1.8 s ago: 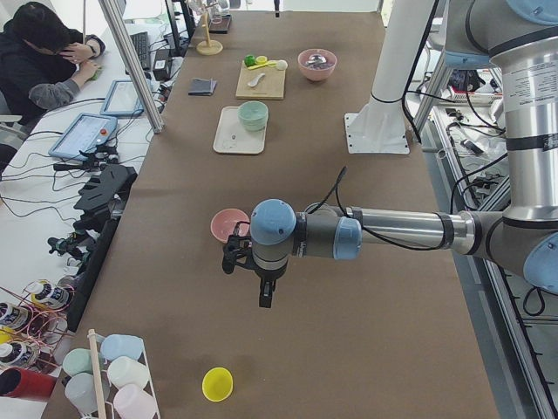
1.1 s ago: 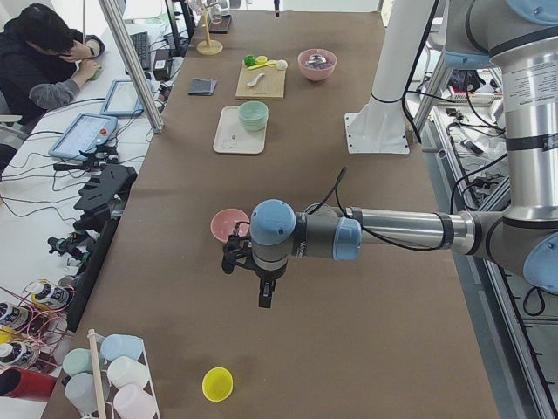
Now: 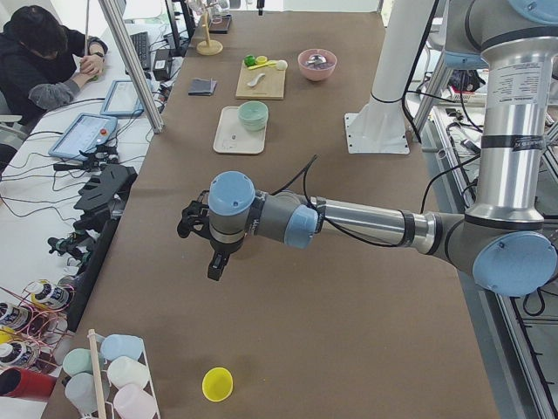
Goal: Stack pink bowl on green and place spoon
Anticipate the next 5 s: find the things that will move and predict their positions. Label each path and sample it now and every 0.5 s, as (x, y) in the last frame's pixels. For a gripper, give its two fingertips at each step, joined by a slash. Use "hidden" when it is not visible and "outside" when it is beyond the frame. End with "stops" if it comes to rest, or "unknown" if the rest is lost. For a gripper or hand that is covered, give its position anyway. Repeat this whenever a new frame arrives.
small pink bowl: hidden hidden (229, 225) (229, 225) (229, 225) (229, 225) (231, 225) (224, 201) (217, 171) (228, 141) (240, 112)
robot's left gripper: (218, 273)/(231, 244) (201, 280)/(220, 252) (200, 275)/(215, 249) (206, 257)/(216, 233) (213, 250)/(222, 229) (221, 242)/(223, 236) (223, 242)/(225, 238) (223, 232)/(223, 232) (216, 179)/(216, 178) (234, 119)/(233, 118) (249, 103)/(249, 102)
robot's right gripper: (260, 15)/(258, 9) (259, 22)/(256, 15) (259, 26)/(256, 18) (256, 33)/(254, 25) stops

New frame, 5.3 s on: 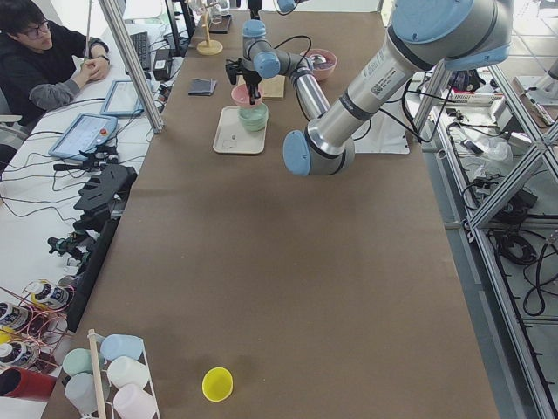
small pink bowl: (247, 94) (249, 103) (250, 107) (251, 108) (251, 109) (252, 110) hidden hidden (252, 110) stops
robot's left gripper: (252, 105)/(252, 105) (254, 113)/(254, 112) (254, 117)/(254, 116) (254, 119)/(254, 119) (255, 121)/(254, 120) (255, 122)/(255, 120) (254, 127)/(253, 114) (241, 155)/(244, 136) (221, 220)/(232, 197) (222, 273)/(238, 247) (225, 279)/(241, 252)
robot's right gripper: (255, 35)/(253, 26) (255, 35)/(253, 26) (255, 35)/(253, 26) (255, 35)/(253, 26) (255, 35)/(253, 26) (255, 35)/(253, 26) (255, 35)/(253, 27) (253, 40)/(251, 32) (251, 56)/(248, 47) (258, 69)/(250, 60) (262, 74)/(252, 67)

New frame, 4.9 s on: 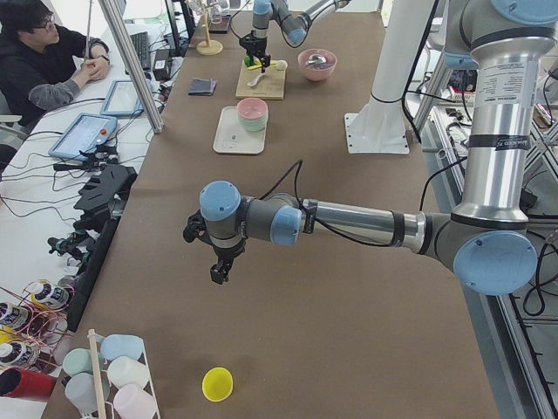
white spoon: (255, 80) (255, 80) (255, 80) (256, 80) (254, 79) (250, 76) (245, 73) (251, 85) (256, 97) (257, 101) (258, 106)
robot's left gripper: (225, 279)/(241, 252) (227, 279)/(242, 253) (227, 280)/(242, 253) (227, 280)/(242, 254) (227, 280)/(242, 253) (227, 280)/(242, 254) (233, 291)/(247, 262) (234, 293)/(247, 265) stops
robot's right gripper: (261, 72)/(251, 65) (265, 78)/(255, 72) (263, 79)/(258, 75) (263, 79)/(258, 76) (261, 78)/(259, 77) (258, 76)/(256, 75) (254, 73)/(253, 71) (259, 80)/(258, 78) (265, 100)/(265, 98) (265, 106)/(264, 104) (261, 108)/(260, 99)

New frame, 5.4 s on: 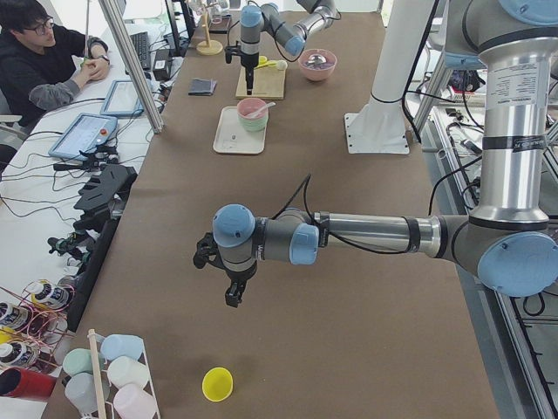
robot's left gripper: (239, 300)/(251, 271) (252, 304)/(260, 273) (258, 302)/(264, 270) (261, 305)/(267, 272) (257, 297)/(265, 264) (257, 298)/(265, 266) (258, 302)/(266, 269) stops
robot's right gripper: (246, 92)/(246, 81) (232, 59)/(232, 48) (244, 25)/(244, 17) (270, 13)/(270, 4) (287, 9)/(287, 1) stops

